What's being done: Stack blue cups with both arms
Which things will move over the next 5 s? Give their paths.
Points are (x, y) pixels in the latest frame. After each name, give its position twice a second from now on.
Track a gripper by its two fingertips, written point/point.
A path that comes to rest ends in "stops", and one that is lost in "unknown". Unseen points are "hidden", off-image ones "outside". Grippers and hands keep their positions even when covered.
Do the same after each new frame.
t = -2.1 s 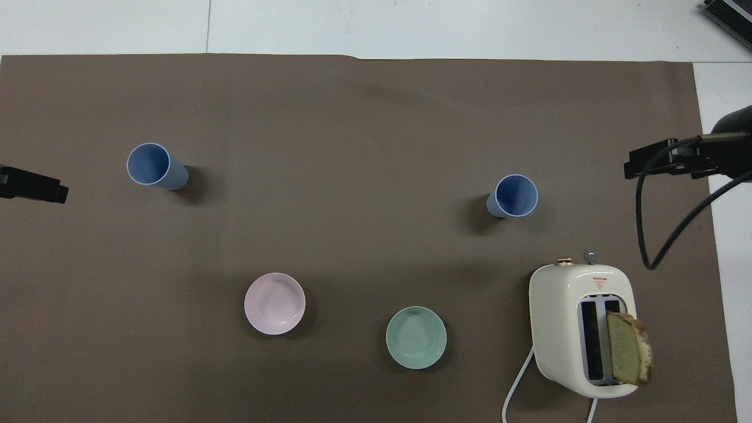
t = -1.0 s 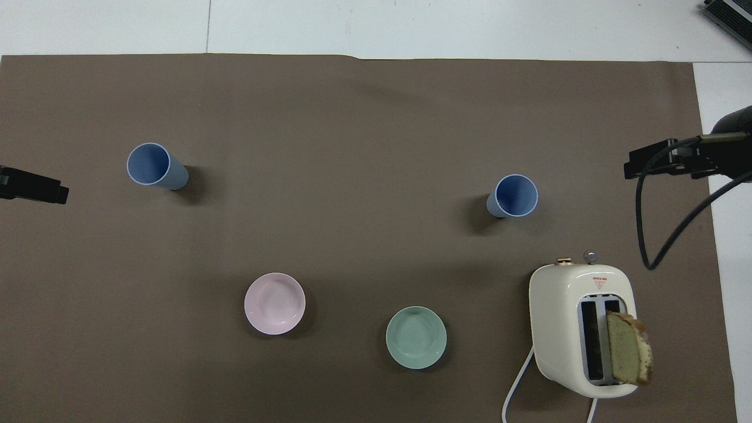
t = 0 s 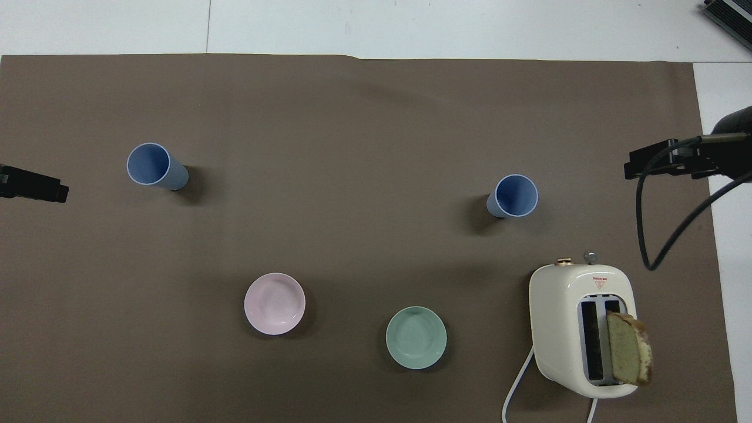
blue cup: (156, 166) (156, 166) (156, 166) (156, 166) (156, 166) (157, 166) (165, 165) (214, 171) (315, 199) (323, 208) (323, 208)
robot's left gripper: (57, 193)/outside (57, 188)/outside (59, 187)/outside (88, 174)/(26, 166) (122, 168)/(70, 162) (150, 161)/(106, 158) (134, 164)/(124, 164) (201, 162)/(198, 162) (301, 196)/(298, 196) (317, 198)/(289, 194) (265, 178)/(216, 174)

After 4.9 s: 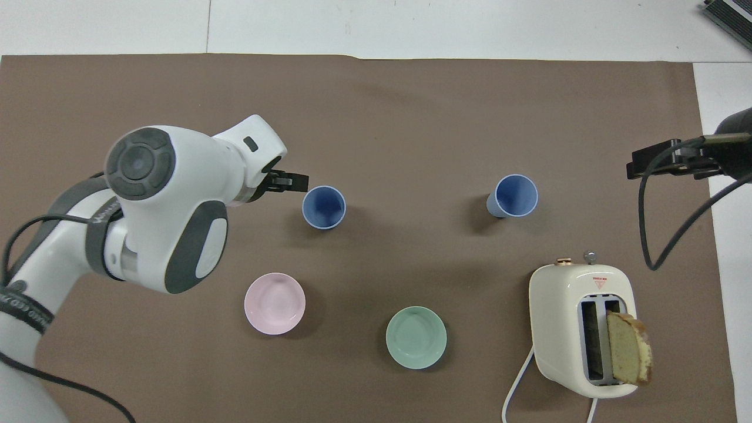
blue cup: (512, 196) (512, 196) (512, 196) (512, 196) (512, 196) (510, 197) (495, 180) (440, 171) (360, 191) (322, 200) (322, 206)
robot's left gripper: (290, 180)/(243, 177) (154, 175)/(95, 167) (66, 166)/outside (59, 177)/outside (60, 187)/outside stops
robot's right gripper: (696, 170)/(632, 171) (694, 173)/(631, 174) (639, 190)/(587, 189) (575, 197)/(531, 195) (555, 204)/(523, 203) (534, 200)/(532, 200) (518, 175)/(516, 174) (418, 189)/(416, 189) (355, 207)/(352, 206) (350, 204)/(348, 203) (357, 206)/(338, 203)

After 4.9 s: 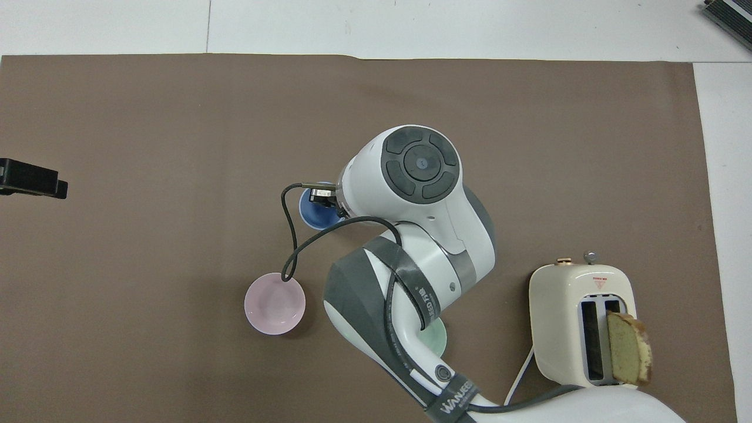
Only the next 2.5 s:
robot's right gripper: (353, 205)/(342, 204) (378, 205)/(330, 198) (457, 193)/(404, 185) (584, 177)/(524, 171) (693, 166)/(627, 164) (734, 168)/(669, 160)

